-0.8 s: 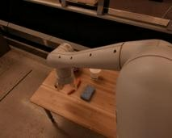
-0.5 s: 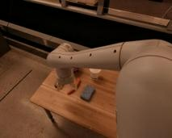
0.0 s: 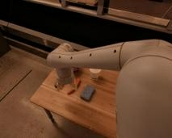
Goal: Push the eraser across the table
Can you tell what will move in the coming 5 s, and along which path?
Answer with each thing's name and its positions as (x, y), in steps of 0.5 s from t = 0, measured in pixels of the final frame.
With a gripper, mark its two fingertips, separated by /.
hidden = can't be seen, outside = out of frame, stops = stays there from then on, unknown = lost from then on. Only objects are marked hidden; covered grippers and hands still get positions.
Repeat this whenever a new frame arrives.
dark rectangular eraser: (61, 82) (61, 82) (61, 82) (61, 82) (61, 82) (61, 82) (61, 82) (60, 82) (57, 81) (52, 81) (48, 81)
robot's right gripper: (59, 91)/(76, 89) (59, 91)/(76, 89) (59, 91)/(76, 89) (59, 88)/(76, 87) (65, 81)/(80, 81) (71, 85)/(85, 85) (67, 85)/(80, 84) (64, 84)/(78, 83) (61, 84)/(74, 82) (56, 83)/(70, 80) (50, 82)/(64, 80)

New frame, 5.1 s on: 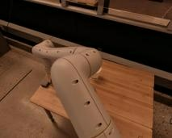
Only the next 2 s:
robot's right gripper: (50, 83)/(64, 80) (48, 82)/(62, 80) (43, 81)/(57, 77) (43, 78)/(57, 75) (54, 77)/(69, 76)

